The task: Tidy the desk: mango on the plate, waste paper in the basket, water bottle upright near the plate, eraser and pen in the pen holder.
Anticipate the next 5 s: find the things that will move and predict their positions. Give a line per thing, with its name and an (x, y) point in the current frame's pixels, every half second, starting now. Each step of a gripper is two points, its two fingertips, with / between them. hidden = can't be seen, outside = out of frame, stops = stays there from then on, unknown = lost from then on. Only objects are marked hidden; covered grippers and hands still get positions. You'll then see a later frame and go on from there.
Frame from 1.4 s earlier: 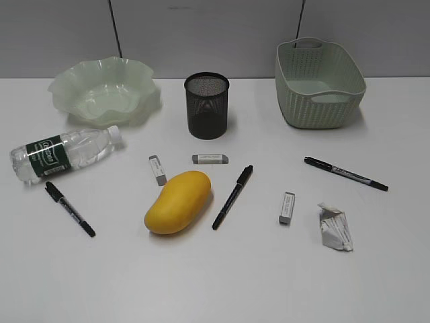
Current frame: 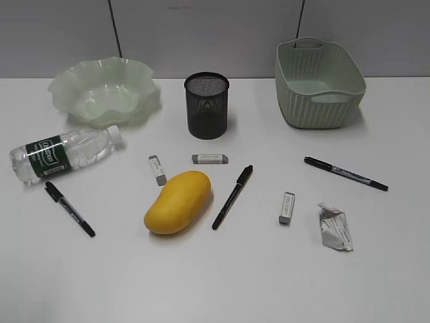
yellow mango: (178, 202) (178, 202) (178, 202) (178, 202) (178, 202) (178, 202) (178, 202) (178, 202) (149, 152) (98, 64) (98, 61)
robot's left gripper: outside outside (40, 189)/(80, 193) (126, 181)/(162, 193) (148, 195)/(181, 213) (155, 200)/(187, 218) (160, 207)/(192, 222) (160, 212)/(191, 225) (156, 190)/(188, 202) (84, 83)/(119, 87) (67, 69)/(98, 69)

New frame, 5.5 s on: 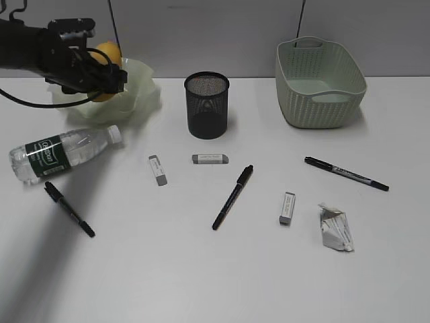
yellow mango: (105, 71) (110, 82) (113, 88) stops
robot's left gripper: (94, 86)/(120, 86) (94, 91)/(123, 94) (69, 81)/(102, 84) (19, 93)/(59, 95) outside/(10, 116) outside outside stops
robot's right gripper: outside outside outside outside outside outside outside outside outside outside (389, 180)/outside

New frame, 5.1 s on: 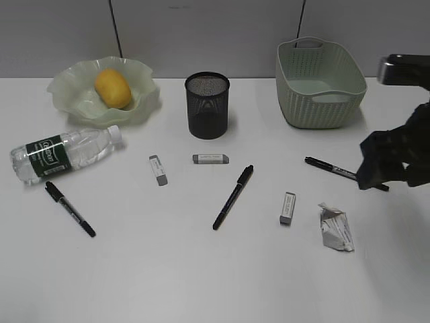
crumpled waste paper: (336, 228) (336, 228) (336, 228) (337, 229) (336, 226) (334, 199) (324, 82) (323, 35) (329, 80) (321, 98) (320, 102)
robot's right gripper: (367, 180)/(411, 178) (326, 215)/(368, 211) (318, 225)/(358, 220) (318, 230)/(354, 224) (331, 233)/(346, 230) (333, 206)/(342, 204) (322, 89)/(330, 87) (324, 38)/(332, 36) (318, 81)/(337, 78) (317, 60)/(347, 56) (346, 27)/(382, 23)

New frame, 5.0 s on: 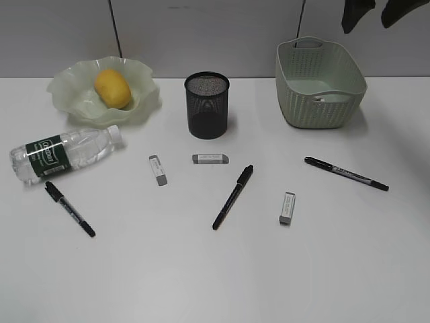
clear water bottle with green label: (64, 153) (64, 153) (64, 153) (64, 153) (64, 153) (64, 153) (64, 153) (64, 153) (64, 153) (62, 153) (58, 146)
robot's left gripper: outside outside outside outside outside outside outside/(9, 139) (31, 113)/(60, 131) (54, 127)/(72, 148) (66, 140)/(81, 160) (62, 145)/(75, 162)
robot's right gripper: (346, 27)/(382, 23) (401, 41)/outside outside outside outside stops

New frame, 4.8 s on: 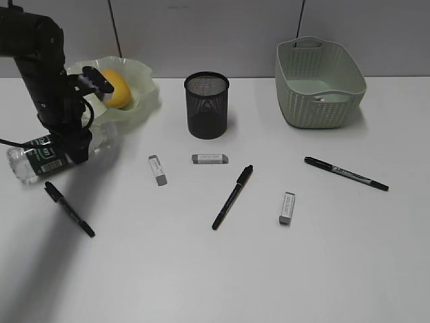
clear water bottle with green label: (61, 152) (51, 133) (25, 104) (6, 93) (9, 87) (22, 89) (34, 96) (46, 104) (52, 109) stops
robot's left gripper: (66, 142)/(79, 159) (59, 125)/(75, 140) (27, 89)/(50, 94) outside/(18, 76) outside/(20, 48) (2, 85)/(33, 75) (19, 94)/(49, 87) (32, 100)/(61, 95) (36, 102)/(70, 97) (25, 119)/(61, 115) (23, 116)/(62, 115)

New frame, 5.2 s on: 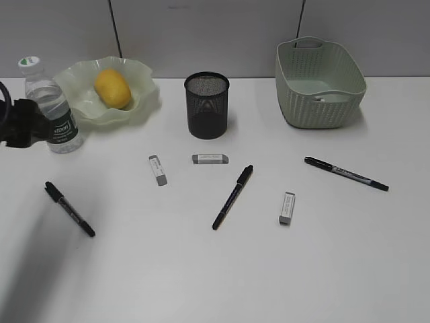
robot's left gripper: (8, 126)/(49, 128) outside outside outside stops
robot's right gripper: outside outside outside outside outside outside outside (405, 140)/outside (334, 140)/(354, 122) (318, 155)/(334, 137) (314, 176)/(327, 159)

